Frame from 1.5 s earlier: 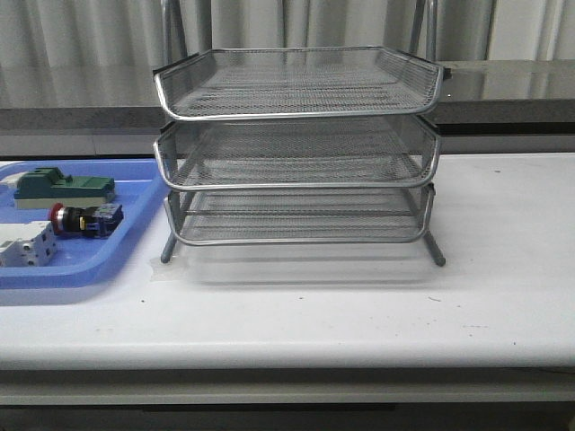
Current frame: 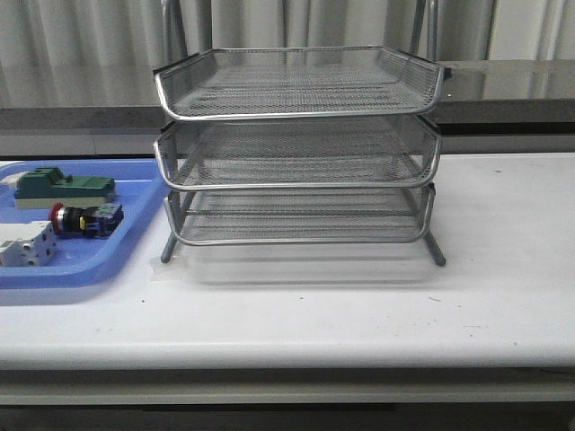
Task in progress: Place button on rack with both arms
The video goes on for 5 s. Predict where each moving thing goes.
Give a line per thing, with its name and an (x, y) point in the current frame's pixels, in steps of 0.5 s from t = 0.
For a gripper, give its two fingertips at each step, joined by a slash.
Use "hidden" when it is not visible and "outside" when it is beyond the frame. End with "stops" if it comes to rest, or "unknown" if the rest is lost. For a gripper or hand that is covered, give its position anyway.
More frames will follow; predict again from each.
silver mesh tray: (297, 154) (297, 154) (297, 154) (297, 154) (296, 154) (296, 154) (296, 159) (299, 173) (300, 181) stops
robot's right gripper: outside outside (523, 124)/(567, 163) (446, 138)/(478, 177) (407, 160)/(434, 195) (396, 178)/(408, 196) (397, 191)/(404, 202) (424, 232)/(433, 245) (425, 242)/(451, 278) (421, 254)/(461, 300) outside

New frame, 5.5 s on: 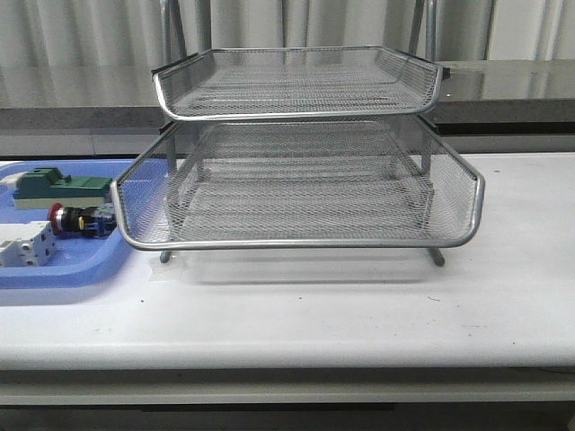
robot's left gripper: outside outside outside outside outside outside outside (9, 83)/(51, 101) (66, 145)/(86, 168) (86, 190)/(101, 215) (89, 205)/(102, 231)

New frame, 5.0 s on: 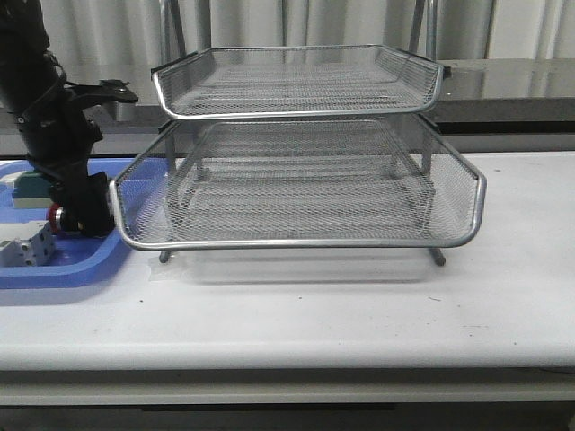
red-capped push button: (86, 220) (86, 220) (85, 219) (81, 187) (68, 112) (50, 45) (109, 28) (230, 95) (268, 166) (272, 185) (274, 192)
robot's left gripper: (89, 205)/(102, 231) (92, 217)/(103, 242) (96, 225)/(103, 242) (101, 197)/(108, 208) (81, 115)/(90, 124) (42, 41)/(57, 49) outside (272, 110)/(286, 119) (297, 160)/(312, 173) (292, 156)/(313, 175) (293, 90)/(314, 104)

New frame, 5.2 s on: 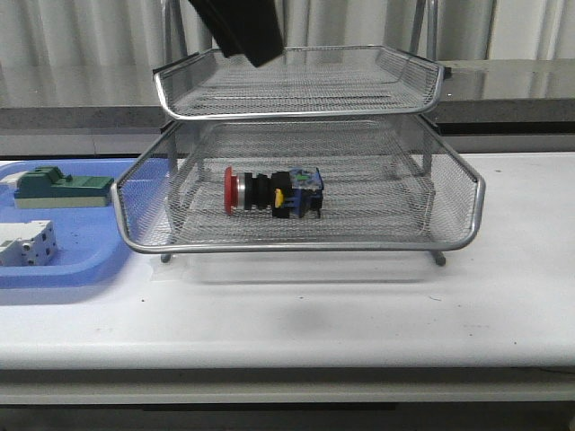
robot's left gripper: (248, 35)/(269, 45) outside outside outside outside outside stops
robot's right gripper: outside outside outside outside outside outside outside outside (464, 211)/(464, 211) (350, 299)/(350, 299) (338, 293)/(338, 293)

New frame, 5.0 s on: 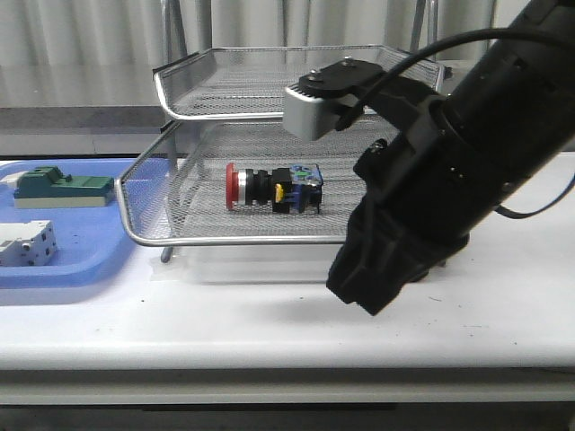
red-capped push button: (274, 188) (282, 155) stops
silver mesh tray: (298, 181) (298, 157) stops
robot's right gripper: (338, 293)/(338, 293) (311, 222)/(311, 222) (311, 229)/(311, 229) (400, 56)/(400, 56) outside outside outside outside outside outside outside

